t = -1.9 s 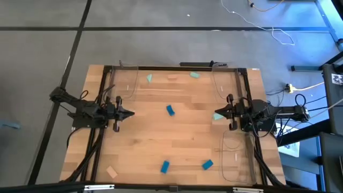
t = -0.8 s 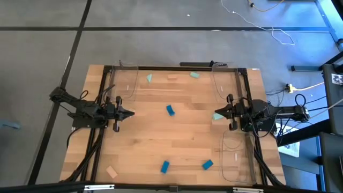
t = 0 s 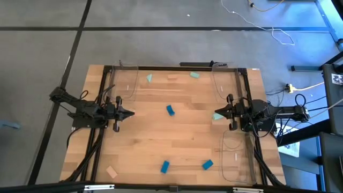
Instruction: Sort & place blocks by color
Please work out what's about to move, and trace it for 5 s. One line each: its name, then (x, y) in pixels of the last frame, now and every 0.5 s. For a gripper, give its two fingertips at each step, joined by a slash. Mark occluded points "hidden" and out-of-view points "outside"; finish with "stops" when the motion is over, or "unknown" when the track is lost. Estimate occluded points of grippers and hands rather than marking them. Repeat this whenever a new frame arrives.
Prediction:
robot's left gripper: (134, 114)/(134, 114) (134, 114)/(134, 114) (134, 114)/(134, 114) (134, 114)/(134, 114) (134, 114)/(134, 114) (134, 114)/(134, 114) (134, 114)/(134, 114) (134, 113)/(134, 113) (131, 106)/(131, 106) (134, 110)/(134, 110) (135, 113)/(135, 113)

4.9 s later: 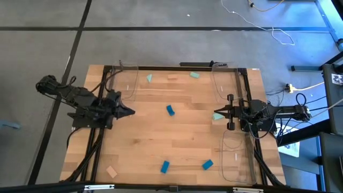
robot's left gripper: (135, 113)/(135, 113) (138, 114)/(138, 114) (140, 116)/(140, 116) (141, 118)/(141, 118) (140, 118)/(140, 118) (135, 117)/(135, 117) (133, 116)/(136, 117) (132, 115)/(138, 116) (130, 112)/(136, 114) (127, 109)/(133, 112) (126, 108)/(132, 111)
robot's right gripper: (214, 112)/(214, 111) (214, 112)/(214, 111) (214, 108)/(214, 108) (214, 104)/(215, 103) stops

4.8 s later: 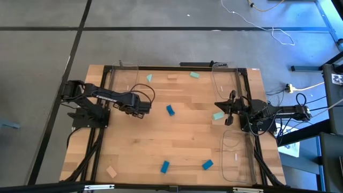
small wooden block: (130, 114) (130, 114) (130, 114) hidden hidden hidden (130, 83) (128, 86) (127, 91) (127, 91) hidden
robot's left gripper: (126, 108)/(132, 110) (126, 109)/(132, 112) (126, 110)/(132, 112) (128, 110)/(132, 112) (141, 105)/(144, 108) (135, 85)/(139, 87) (126, 78)/(130, 79) (127, 84)/(131, 85) (126, 83)/(131, 85) (138, 74)/(144, 78) (149, 97)/(153, 103)
robot's right gripper: (214, 104)/(214, 104) (214, 104)/(214, 104) (214, 104)/(214, 104) (214, 104)/(214, 104) (214, 111)/(214, 110) (214, 112)/(214, 112) (215, 118)/(215, 117) (215, 118)/(215, 118) (215, 118)/(215, 118) (214, 113)/(214, 113) (213, 110)/(213, 109)

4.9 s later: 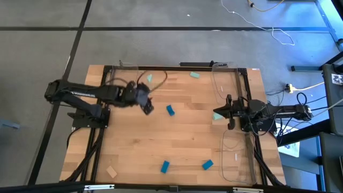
robot's left gripper: (148, 93)/(152, 98) (145, 107)/(149, 113) (141, 115)/(145, 121) (140, 119)/(144, 125) stops
robot's right gripper: (213, 111)/(213, 110) (210, 111)/(210, 110) (201, 118)/(201, 118) (192, 120)/(192, 119) (189, 120)/(189, 119) (184, 121)/(183, 115) (174, 116)/(173, 111) (173, 115)/(173, 109) (174, 116)/(173, 111) (172, 116)/(171, 112) (171, 114)/(171, 112)

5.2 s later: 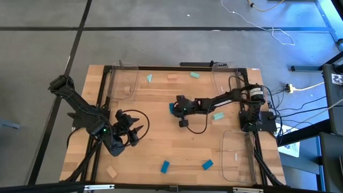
blue block: (172, 108) (191, 93) hidden hidden hidden (229, 98) hidden hidden (230, 98) stops
robot's left gripper: (140, 120)/(144, 126) (141, 119)/(144, 125) (142, 116)/(145, 122) (142, 115)/(146, 121) (142, 111)/(147, 116) (142, 111)/(147, 116) (141, 117)/(144, 124) (140, 122)/(143, 129) (137, 138)/(139, 145) (123, 156)/(120, 163) (113, 165)/(109, 172)
robot's right gripper: (172, 113)/(172, 111) (190, 97)/(191, 95) (224, 87)/(226, 86) (228, 94)/(230, 94) (228, 95)/(230, 94) (224, 92)/(227, 90) (202, 110)/(202, 107) (200, 128)/(198, 125) (200, 131)/(198, 128) stops

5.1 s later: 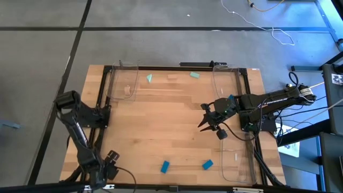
rectangular wooden block: hidden hidden hidden hidden hidden hidden hidden hidden (132, 151) (139, 118) (137, 91)
robot's left gripper: (112, 169)/(107, 176) (112, 170)/(108, 176) (113, 169)/(109, 175) (115, 168)/(110, 174) (115, 167)/(111, 173) (116, 167)/(111, 173) (116, 167)/(112, 172) (120, 165)/(117, 169) (133, 149)/(132, 154) (142, 116)/(144, 120) (132, 86)/(136, 88)
robot's right gripper: (200, 131)/(198, 128) (200, 131)/(198, 128) (200, 131)/(198, 128) (200, 131)/(198, 128) (200, 131)/(198, 128) (200, 131)/(198, 128) (200, 131)/(198, 128) (200, 131)/(198, 128) (197, 124)/(196, 120) (196, 116)/(195, 112) (196, 116)/(196, 112)

